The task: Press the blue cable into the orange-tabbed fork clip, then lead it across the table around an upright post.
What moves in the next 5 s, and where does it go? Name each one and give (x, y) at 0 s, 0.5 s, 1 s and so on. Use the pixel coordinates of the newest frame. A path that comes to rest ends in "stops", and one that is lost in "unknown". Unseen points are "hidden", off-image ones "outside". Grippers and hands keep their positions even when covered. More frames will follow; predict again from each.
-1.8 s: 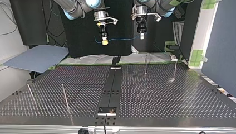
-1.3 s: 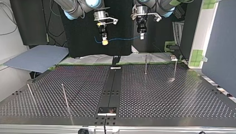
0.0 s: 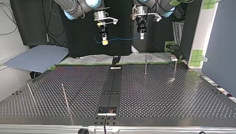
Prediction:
robot's left gripper: (142, 39) (142, 39) (142, 39) (142, 39) (142, 39) (142, 39) (141, 36) (143, 30) (142, 33) (145, 33) (147, 39)
robot's right gripper: (105, 43) (105, 43) (105, 43) (105, 43) (105, 43) (105, 43) (106, 41) (104, 41) (105, 45) (110, 45) (111, 44)

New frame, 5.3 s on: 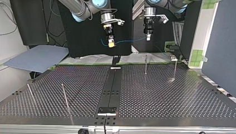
blue cable: (136, 40) (139, 45) (140, 46) (140, 48) (140, 51) (140, 52) (141, 53) (141, 54) (142, 55) stops
robot's left gripper: (149, 40) (151, 45) (151, 45) (151, 49) (151, 50) (152, 52) (152, 52) (153, 56) (154, 57) (154, 59) (154, 60)
robot's right gripper: (112, 45) (115, 49) (118, 49) (118, 50) (117, 57) (116, 59) (119, 58) (118, 59) (118, 59) (116, 60) (115, 60)

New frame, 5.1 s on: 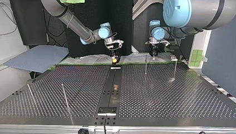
blue cable: (140, 56) (140, 56) (139, 57) (138, 59) (137, 61) (137, 62) (138, 62) (139, 62) stops
robot's left gripper: (154, 60) (154, 61) (154, 63) (154, 66) (155, 64) (152, 60) (151, 55) (152, 52) (149, 51) stops
robot's right gripper: (115, 60) (115, 60) (111, 63) (108, 66) stops

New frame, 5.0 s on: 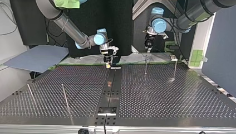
robot's left gripper: (148, 50) (148, 50) (146, 50) (140, 51) (140, 56) (140, 57) (141, 60) (140, 61) (139, 65) (139, 64) (138, 66)

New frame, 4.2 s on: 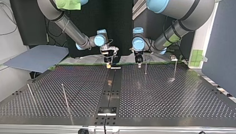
blue cable: (140, 64) (140, 64) (140, 64) (140, 64) (140, 64) (139, 65) (133, 67) (133, 71) (133, 76) (133, 83) (130, 89)
robot's left gripper: (139, 66) (139, 63) (138, 67) (140, 66) (139, 66) (139, 67) (132, 69) (134, 74) (136, 79) (136, 87) (135, 92)
robot's right gripper: (110, 66) (110, 66) (110, 65) (110, 65) (110, 65) (109, 68) (109, 73) (107, 80) (103, 87) (100, 88) (92, 94)

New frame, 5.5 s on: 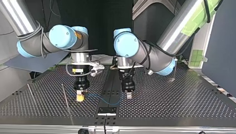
blue cable: (126, 92) (119, 92) (108, 93) (102, 92) (96, 91) (93, 92) (92, 91) (91, 91) (93, 89) (95, 86) (97, 84)
robot's left gripper: (129, 98) (121, 98) (110, 100) (96, 97) (88, 101) (82, 103) (81, 102) (81, 102) (81, 97) (82, 97) (83, 93)
robot's right gripper: (82, 97) (70, 99) (59, 100) (48, 101) (38, 101) (33, 102) (29, 102) (25, 101) (28, 99) (31, 98) (34, 96)

